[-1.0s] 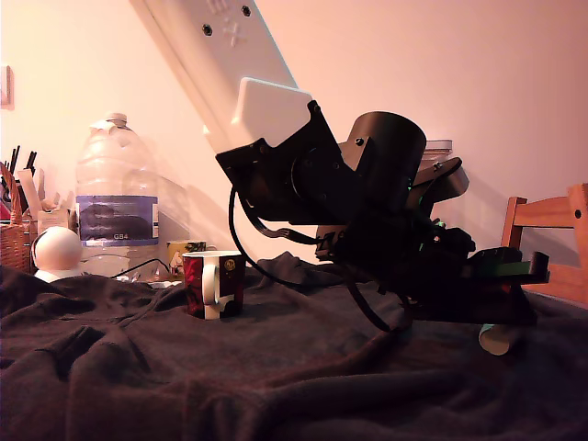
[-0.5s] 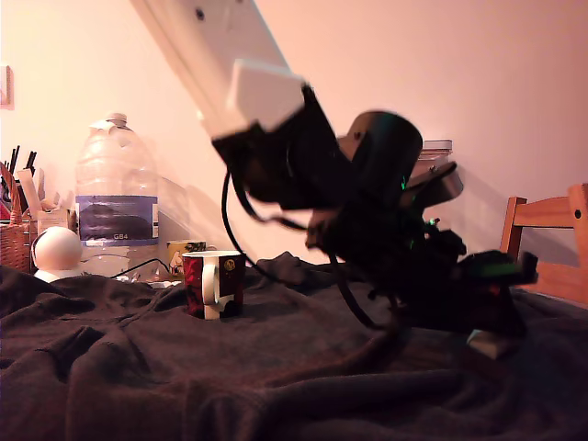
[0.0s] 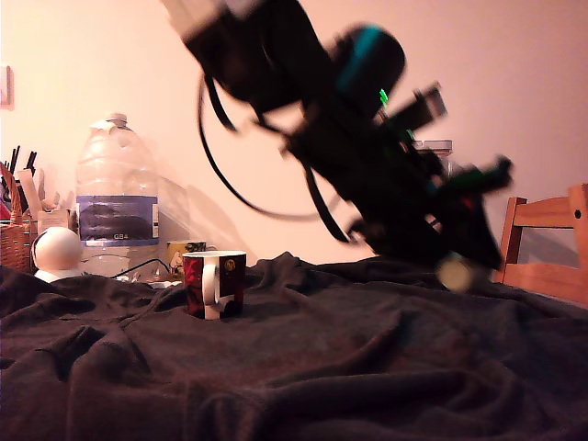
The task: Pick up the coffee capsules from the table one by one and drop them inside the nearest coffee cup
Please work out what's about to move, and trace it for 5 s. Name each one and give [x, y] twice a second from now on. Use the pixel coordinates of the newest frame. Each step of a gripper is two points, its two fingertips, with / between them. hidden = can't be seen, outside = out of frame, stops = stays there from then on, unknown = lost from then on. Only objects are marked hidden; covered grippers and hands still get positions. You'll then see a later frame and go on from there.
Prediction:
coffee capsule: [461, 273] [394, 227] [300, 183] [188, 188] [150, 185] [130, 180] [160, 182] [189, 183] [218, 185] [212, 222] [209, 238]
gripper: [470, 270]/[499, 265] [401, 229]/[427, 224] [302, 184]/[325, 179] [195, 177]/[217, 175] [134, 180]/[157, 179] [136, 176]/[159, 175] [163, 143]/[185, 141] [200, 151]/[220, 149] [215, 185]/[233, 183] [210, 233]/[228, 231] [209, 238]/[227, 236]

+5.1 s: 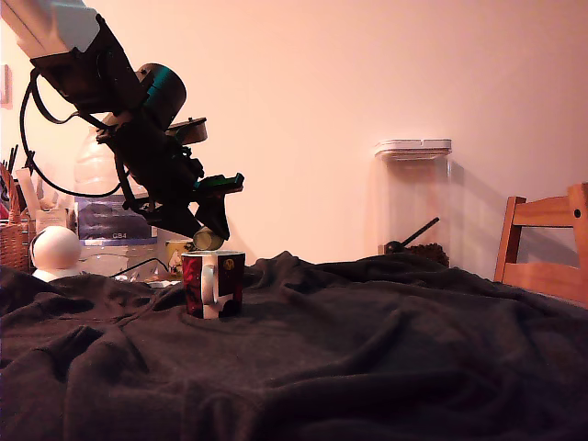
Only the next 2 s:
gripper: [208, 239]/[227, 237] [204, 240]/[230, 237] [208, 238]/[238, 233] [231, 180]/[236, 179] [184, 159]/[187, 159]

